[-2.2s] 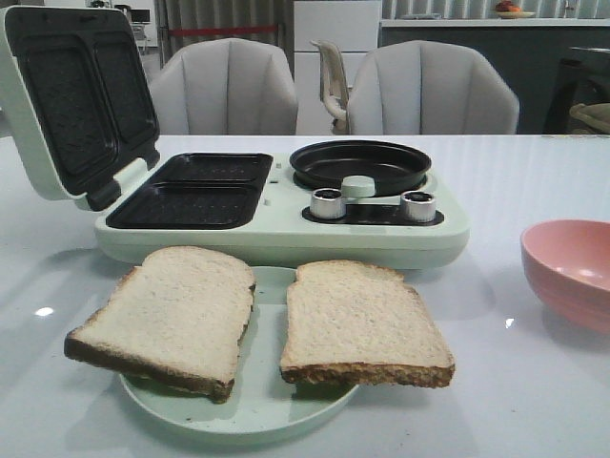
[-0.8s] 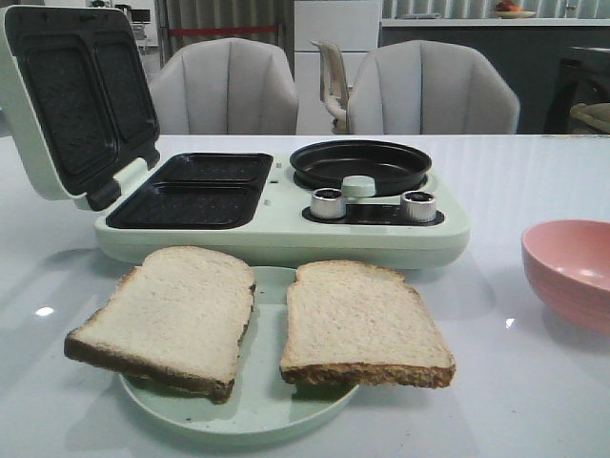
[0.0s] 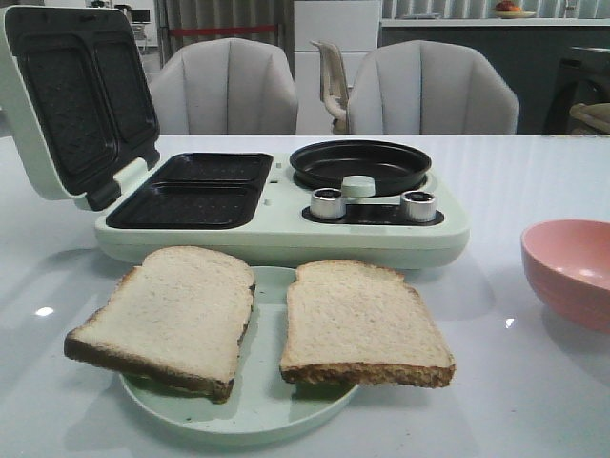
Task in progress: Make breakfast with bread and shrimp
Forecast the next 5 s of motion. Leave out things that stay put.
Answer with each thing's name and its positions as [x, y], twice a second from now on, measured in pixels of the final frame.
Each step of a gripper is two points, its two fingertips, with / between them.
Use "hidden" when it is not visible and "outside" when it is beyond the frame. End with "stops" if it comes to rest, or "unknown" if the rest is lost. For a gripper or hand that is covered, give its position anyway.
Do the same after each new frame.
bread slice with dark crust: [167, 320] [167, 320] [167, 320] [167, 320] [167, 320] [167, 320] [169, 316] [173, 307] [182, 284] [197, 233] [212, 181]
robot's left gripper: outside outside outside outside [92, 289]/[70, 379] [115, 280]/[92, 358] [113, 283]/[93, 353] [113, 301]/[92, 370] [81, 259]/[78, 285] outside [165, 78]/[165, 97]

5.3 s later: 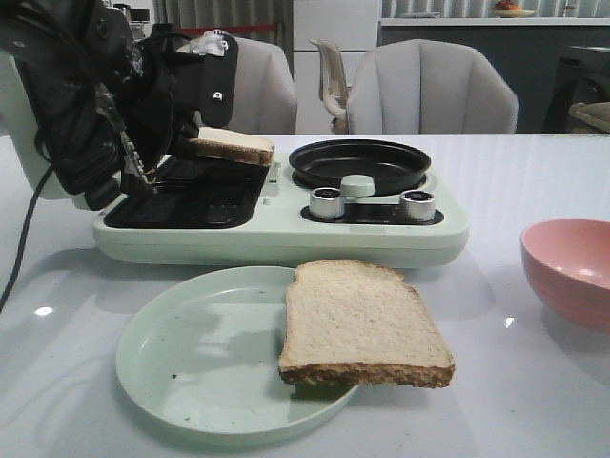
bread slice with dark crust: [222, 147] [210, 156] [206, 159] stops
bread slice with golden crust: [362, 323] [362, 323] [362, 323] [362, 323] [362, 323] [362, 323] [362, 323] [362, 323] [359, 302] [356, 282] [307, 239]
robot's left gripper: [188, 106]/[188, 121] [171, 114]/[169, 141] [178, 100]/[177, 147] outside/[124, 37] outside outside stops
robot's right gripper: outside outside outside outside outside outside outside [417, 321]/[497, 363] [361, 321]/[426, 358] [369, 319]/[396, 335] [335, 60]/[361, 84]

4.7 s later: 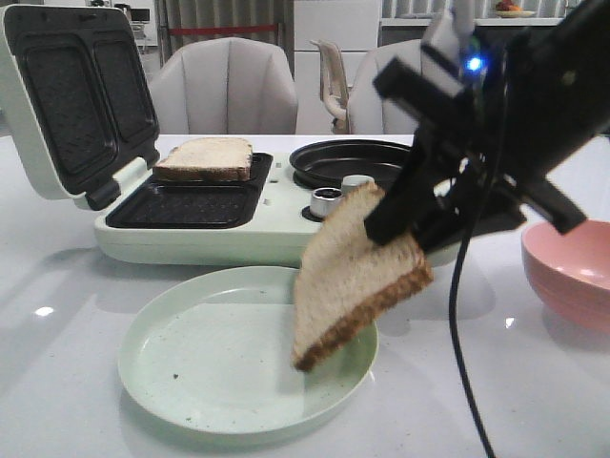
bread slice with golden crust: [355, 274] [277, 216] [199, 158] [186, 173] [194, 186] stops
mint green sandwich maker lid: [79, 103] [79, 103] [79, 103] [79, 103] [79, 103] [79, 103] [79, 103] [79, 103] [79, 103] [85, 101] [116, 118]
robot's right gripper: [365, 243]/[392, 260] [294, 33]/[318, 57] [208, 99]/[228, 116] [189, 145]/[225, 175] outside outside outside outside stops

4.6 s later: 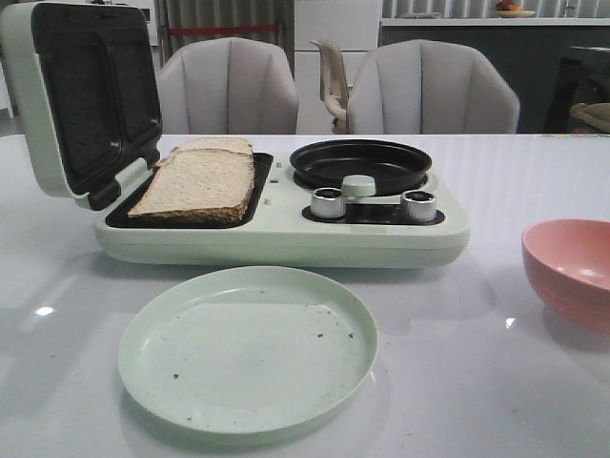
mint green sandwich maker lid: [87, 100] [126, 124] [165, 148] [189, 162] stops
pink bowl: [591, 274] [591, 274] [591, 274] [591, 274] [591, 274] [591, 274] [591, 274] [576, 207] [525, 57] [438, 6] [416, 2]
orange shrimp: hidden hidden hidden hidden hidden hidden hidden [558, 198] [509, 81] [422, 54] [368, 117]
orange shrimp: hidden hidden hidden hidden hidden hidden hidden [590, 200] [537, 81] [443, 48] [413, 111]
robot's left gripper: outside/[0, 34] outside outside outside stops
robot's right gripper: outside outside outside outside outside outside outside outside [599, 6]/outside outside outside

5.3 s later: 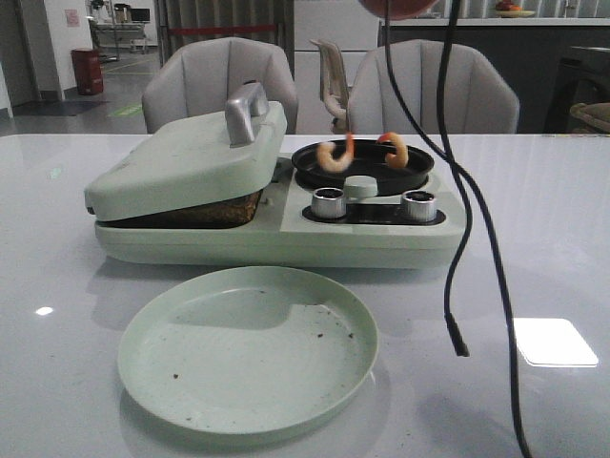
pink bowl: [402, 0] [415, 17] [522, 84] [599, 188] [578, 238] [572, 265] stops
orange shrimp: [335, 156] [331, 167] stops
orange shrimp: [394, 150] [386, 164] [383, 170] stops
robot's right gripper: outside outside [577, 30]/[599, 18] outside outside outside outside outside stops

